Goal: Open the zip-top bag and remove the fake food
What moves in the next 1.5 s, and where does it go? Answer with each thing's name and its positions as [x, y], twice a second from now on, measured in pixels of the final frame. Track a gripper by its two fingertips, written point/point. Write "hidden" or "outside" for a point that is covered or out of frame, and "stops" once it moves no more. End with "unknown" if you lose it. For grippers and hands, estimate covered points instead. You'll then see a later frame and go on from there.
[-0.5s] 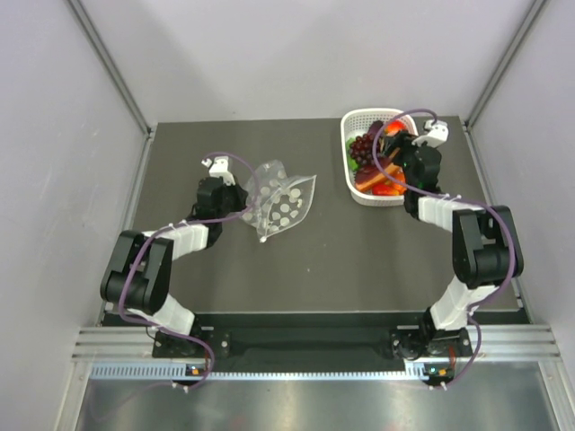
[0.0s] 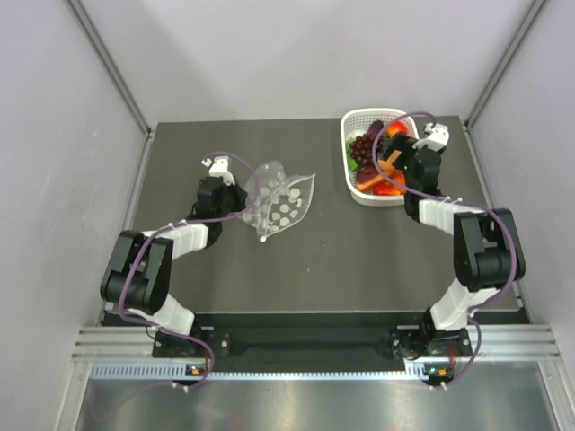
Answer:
clear polka-dot zip-top bag: [277, 200] [266, 190] [259, 191] [259, 191]
robot's left gripper: [246, 193]/[246, 193] [234, 180]/[234, 180] [214, 181]/[242, 176] [215, 187]/[246, 184]
robot's right gripper: [386, 141]/[413, 149] [373, 171]/[403, 173] [372, 181]/[402, 179] [367, 190]/[399, 185]

